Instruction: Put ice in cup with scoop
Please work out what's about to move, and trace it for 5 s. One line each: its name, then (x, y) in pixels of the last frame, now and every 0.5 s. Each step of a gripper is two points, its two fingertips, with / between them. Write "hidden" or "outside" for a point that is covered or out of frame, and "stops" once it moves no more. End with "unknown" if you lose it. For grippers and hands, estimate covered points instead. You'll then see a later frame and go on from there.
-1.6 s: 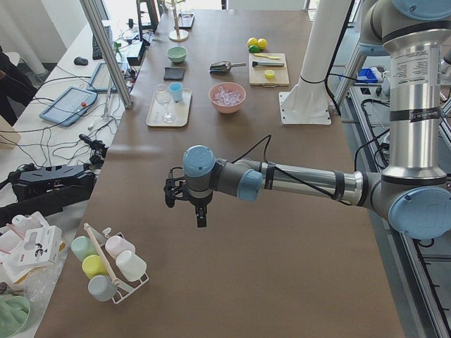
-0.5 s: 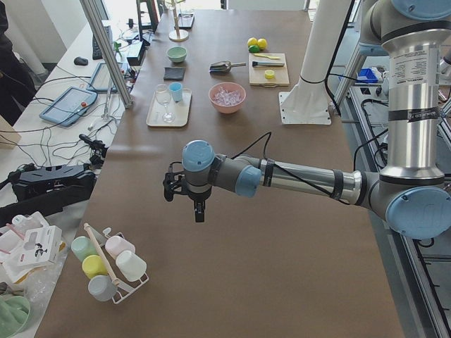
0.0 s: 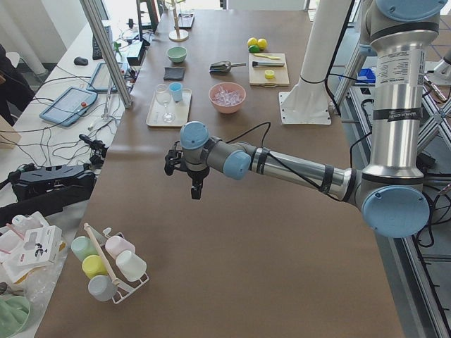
robot's left gripper: (198, 197)/(201, 176) (202, 169)/(212, 153) (209, 146)/(223, 134) (203, 134)/(221, 130) (202, 123)/(219, 126) (204, 122)/(220, 126) (207, 118)/(223, 121) (214, 114)/(229, 117) stops
robot's right gripper: (223, 8)/(223, 2) (222, 8)/(223, 2) (222, 8)/(223, 2) (223, 17)/(225, 12) (227, 35)/(229, 29) (235, 51)/(237, 45) (238, 61)/(240, 54) (243, 68)/(243, 61) (244, 69)/(244, 62) stops

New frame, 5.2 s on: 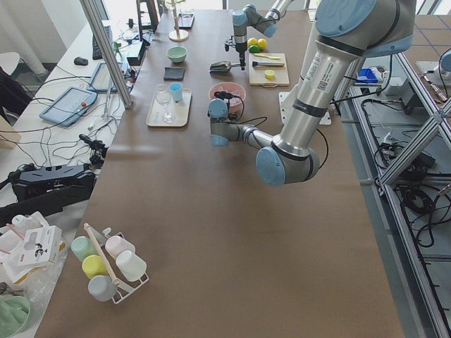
metal scoop: (224, 67) (224, 67) (224, 67) (224, 67) (223, 65) (220, 60) (214, 53) (207, 46) (210, 46) (221, 52) (231, 57)
robot's right gripper: (243, 71)/(243, 66) (243, 71)/(243, 66) (243, 71)/(243, 66) (243, 71)/(243, 67) (242, 70)/(242, 68) (238, 59)/(238, 57) (229, 46)/(228, 45) (222, 41)/(220, 40) (224, 40)/(222, 39) (233, 43)/(231, 42) (246, 44)/(243, 43)

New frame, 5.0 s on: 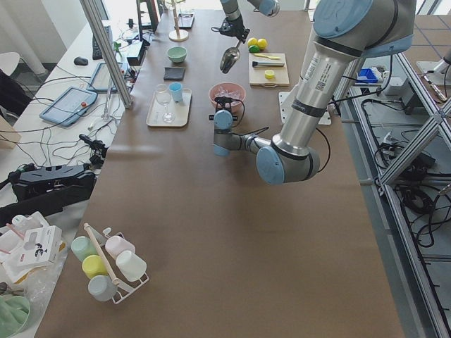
metal scoop: (231, 57) (233, 61) (235, 65) (238, 69) (238, 72) (238, 75) (237, 78) (235, 81) (233, 84) stops
robot's right gripper: (245, 43)/(242, 43) (247, 45)/(244, 44) (247, 47)/(244, 46) (251, 51)/(247, 51) (251, 53)/(248, 52) (250, 56)/(247, 56) (250, 59)/(247, 58) (249, 62)/(246, 61) (247, 66)/(244, 65) (246, 69)/(243, 68) (245, 72)/(242, 71)

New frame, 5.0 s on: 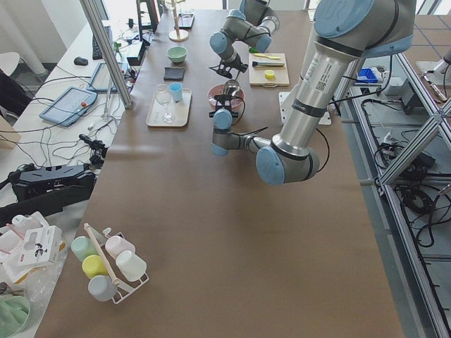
metal scoop: (231, 87) (231, 88) (231, 88) (230, 88) (231, 86) (231, 84) (231, 81) (232, 77) (230, 74) (225, 72) (217, 69)
robot's left gripper: (215, 113)/(231, 114) (215, 113)/(231, 114) (215, 114)/(231, 114) (215, 114)/(231, 114) (214, 114)/(230, 114) (214, 114)/(230, 114) (214, 114)/(230, 114) (214, 114)/(230, 114) (213, 116)/(229, 116) (207, 118)/(224, 118) (206, 118)/(223, 118)
robot's right gripper: (245, 72)/(242, 71) (244, 73)/(241, 72) (244, 72)/(241, 71) (242, 75)/(239, 74) (242, 74)/(238, 73) (241, 74)/(238, 73) (242, 71)/(238, 71) (242, 71)/(238, 70) (238, 70)/(235, 70) (236, 70)/(233, 69) (231, 65)/(228, 64)

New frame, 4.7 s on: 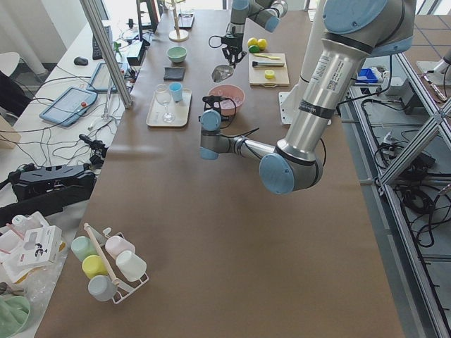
metal scoop: (223, 72) (213, 68) (202, 64) (194, 62) (191, 65) (189, 67) (189, 68) (189, 68) (188, 68) (188, 68) (190, 65)
robot's left gripper: (206, 118)/(223, 118) (204, 120)/(221, 119) (200, 131)/(217, 127) (193, 161)/(209, 149) (193, 202)/(202, 183) (197, 221)/(201, 199) (197, 223)/(201, 200) (198, 226)/(201, 203) stops
robot's right gripper: (234, 69)/(231, 68) (228, 63)/(225, 62) (219, 58)/(217, 57) (214, 58)/(212, 56) (210, 59)/(208, 58) stops

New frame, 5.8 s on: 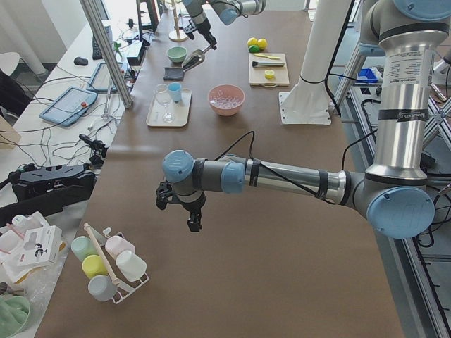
metal scoop: (196, 58) (203, 54) (210, 50) (216, 54) (223, 63) (225, 65) stops
robot's right gripper: (216, 49)/(215, 48) (228, 37)/(227, 35) (233, 44)/(233, 42) (235, 61)/(235, 59) (241, 67)/(241, 65) (244, 69)/(244, 68) (244, 70)/(245, 68) (245, 71)/(245, 69) (245, 71)/(245, 64) (241, 65)/(242, 58) (236, 50)/(235, 43)

